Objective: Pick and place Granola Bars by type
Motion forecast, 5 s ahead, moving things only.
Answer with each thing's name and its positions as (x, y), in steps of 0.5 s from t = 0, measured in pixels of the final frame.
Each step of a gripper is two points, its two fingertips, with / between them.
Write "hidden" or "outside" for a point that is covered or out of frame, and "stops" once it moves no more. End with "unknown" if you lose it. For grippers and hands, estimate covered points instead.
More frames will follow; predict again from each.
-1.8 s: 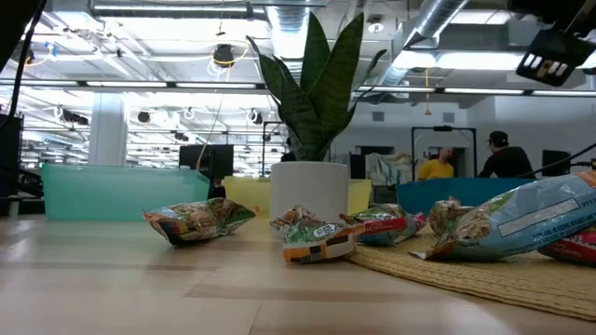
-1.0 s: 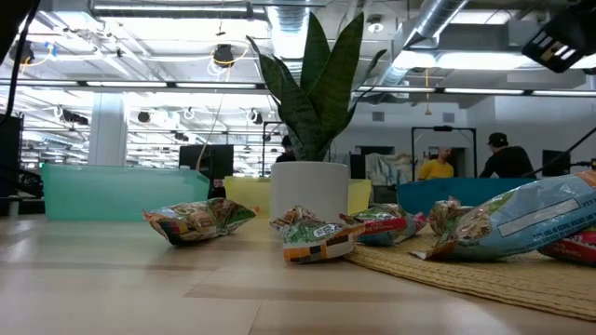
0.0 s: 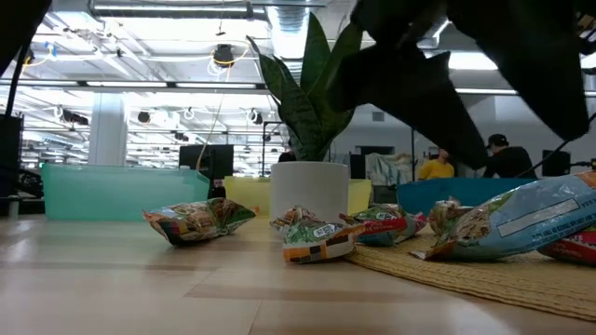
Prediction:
light blue granola bar: (521, 220) (510, 225) (492, 229) (504, 234) (509, 236) (524, 219) hidden hidden hidden hidden hidden
granola bar with orange checkered end: (316, 236) (316, 236) (316, 236) (300, 237) (289, 236) (281, 235) stops
red granola bar: (575, 246) (575, 245) (574, 243) (585, 244) (588, 245) (591, 245) stops
robot's left gripper: (493, 157)/(582, 126) (477, 205)/(544, 200) (443, 216)/(484, 217) (447, 254)/(488, 259) (456, 264)/(503, 269) (495, 242)/(524, 240) outside outside outside outside outside

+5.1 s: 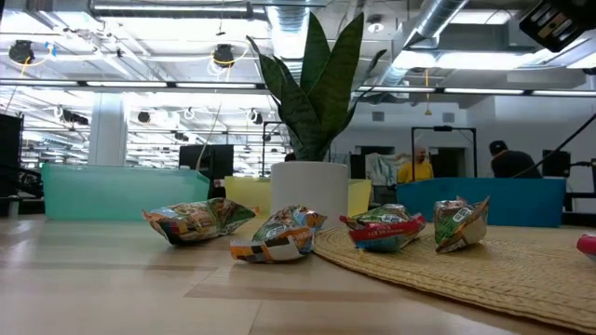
light blue granola bar: hidden hidden (155, 5) (117, 66) (100, 101) (101, 107) hidden hidden hidden hidden hidden
robot's left gripper: outside outside (155, 13)/(159, 9) (109, 75)/(113, 72) (85, 109)/(88, 107) (92, 120)/(94, 119) (118, 142)/(119, 141) (127, 168)/(128, 168) (124, 189)/(125, 190) (125, 188)/(126, 189) (128, 186)/(132, 187)
robot's right gripper: outside/(590, 11) outside/(572, 21) outside/(555, 29) (532, 22)/(517, 48) (491, 32)/(484, 55) (476, 39)/(473, 60) stops

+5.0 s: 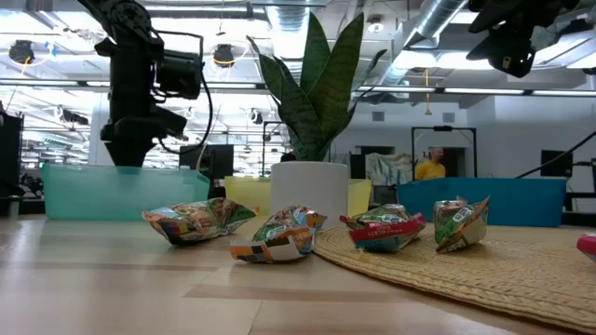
robot's left gripper: (128, 186)/(132, 187) (164, 159)/(170, 158) (174, 129)/(181, 125) (177, 116)/(186, 109) (195, 104)/(205, 94) (200, 93)/(210, 81) (196, 66)/(204, 47) (172, 48)/(179, 21) (143, 109)/(161, 84) (187, 109)/(209, 92) (231, 129)/(255, 112)
robot's right gripper: (475, 38)/(472, 60) outside outside outside outside outside/(594, 8) outside stops

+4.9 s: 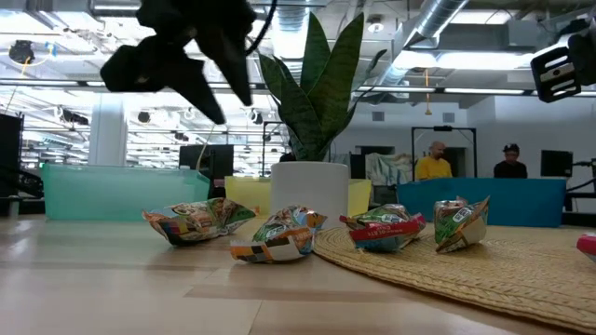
green and orange granola bar: (199, 221) (199, 221) (199, 221) (199, 221) (199, 221) (210, 211) (251, 171) hidden hidden hidden hidden
robot's left gripper: (223, 123)/(246, 107) (209, 177)/(236, 166) (197, 196)/(222, 190) (195, 210)/(235, 199) (197, 236)/(230, 229) (209, 235)/(215, 233) (318, 152)/(322, 147) outside outside outside outside

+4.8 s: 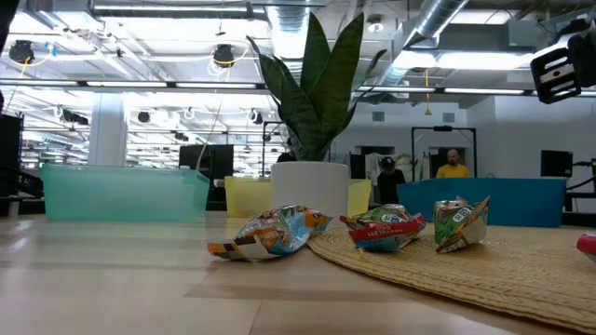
green and orange granola bar: hidden hidden (313, 27) (292, 41) (240, 49) (209, 48) (184, 63) (139, 105) (122, 127) (127, 131) (134, 145)
robot's left gripper: outside outside (320, 32)/(321, 31) (308, 43)/(309, 42) (243, 57)/(244, 56) (207, 50)/(208, 49) (194, 64)/(194, 64) (142, 111)/(143, 111) (121, 132)/(121, 131) (128, 136)/(127, 135) (137, 138)/(135, 138)

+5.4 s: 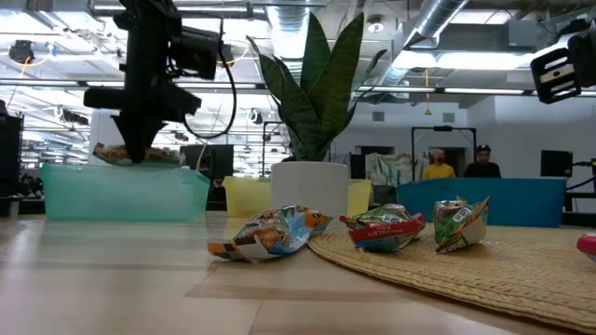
robot's left gripper: (138, 163)/(136, 163) (130, 180)/(128, 180) (134, 187)/(129, 187) (144, 170)/(138, 171) (171, 117)/(169, 114) (172, 71)/(169, 66) (164, 33)/(157, 24) outside outside outside outside

